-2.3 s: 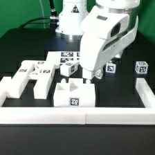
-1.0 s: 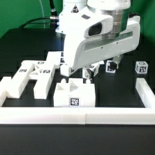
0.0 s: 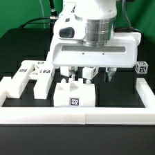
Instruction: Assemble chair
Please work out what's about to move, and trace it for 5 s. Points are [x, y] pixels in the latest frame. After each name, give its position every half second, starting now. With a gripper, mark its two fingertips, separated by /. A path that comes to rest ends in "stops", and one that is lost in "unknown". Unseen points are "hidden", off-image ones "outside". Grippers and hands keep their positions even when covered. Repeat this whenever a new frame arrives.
white chair seat: [75, 93] [75, 93] [75, 93] [74, 93] [82, 94] [95, 95] [107, 97] [116, 98] [120, 99] stops
gripper: [78, 81]/[104, 81] [78, 93]/[104, 94] [87, 95]/[97, 95] [91, 95]/[92, 95] [92, 95]/[94, 95] [113, 98]/[114, 98] [128, 101]/[129, 101] [137, 100]/[139, 100] [137, 100]/[138, 100] [116, 99]/[139, 99] [111, 81]/[138, 80]

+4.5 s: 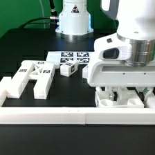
gripper: [116, 99]/[139, 99] [111, 81]/[138, 80] [109, 80]/[136, 80] [72, 70]/[96, 71] [74, 70]/[98, 73] [77, 68]/[96, 75] [75, 67]/[96, 71] [72, 65]/[93, 69] [70, 64]/[91, 67] [73, 64]/[94, 67] [76, 68]/[97, 72]

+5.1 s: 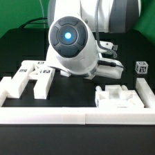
white chair leg: [91, 70] hidden hidden hidden [92, 64] [99, 59] [108, 63] [114, 62] [118, 59] [124, 66] [129, 72]
gripper: [78, 70]/[99, 74] [81, 72]/[98, 75] [85, 73]/[94, 74] [84, 67]/[94, 69] [86, 65]/[96, 66] [92, 61]/[103, 62] [102, 60]/[114, 60] [110, 57]/[122, 57] [114, 54]/[126, 54] [119, 58]/[132, 57] [125, 64]/[139, 63]

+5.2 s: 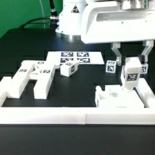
white chair leg: [131, 74] [135, 77] [138, 80] [139, 84] [139, 87] [140, 90] stops
gripper: [125, 64]/[139, 63] [129, 66]/[142, 65] [132, 69]/[146, 68] [132, 72]/[146, 71] [132, 77]/[145, 76] [135, 79]/[148, 78] [130, 80]/[154, 78] [126, 79]/[154, 77] [125, 70]/[154, 68] [122, 73]/[152, 71] [125, 70]/[154, 68]

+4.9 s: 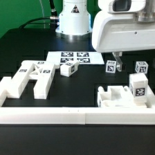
white chair seat: [122, 99] [121, 99] [120, 99] [121, 99] [124, 99] [127, 99] stops
white chair leg: [139, 90] [139, 90] [139, 90] [140, 90] [141, 90] [143, 90] [144, 90] [144, 90] [144, 90] [144, 90] [144, 89]
gripper: [125, 69]/[154, 67] [125, 79]/[154, 76] [124, 84]/[153, 82] [132, 83]/[145, 83] [132, 83]/[146, 84] [139, 82]/[151, 85] [141, 81]/[151, 86] [135, 79]/outside [134, 80]/outside [132, 83]/outside [137, 84]/outside

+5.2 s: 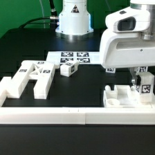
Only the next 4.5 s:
gripper: [140, 84]/[153, 83] [138, 84]/[151, 85] [139, 83]/[152, 87] [141, 82]/[150, 87] [142, 82]/[148, 88] [139, 80]/outside [134, 81]/outside [132, 83]/outside [131, 84]/outside [139, 85]/[153, 85]

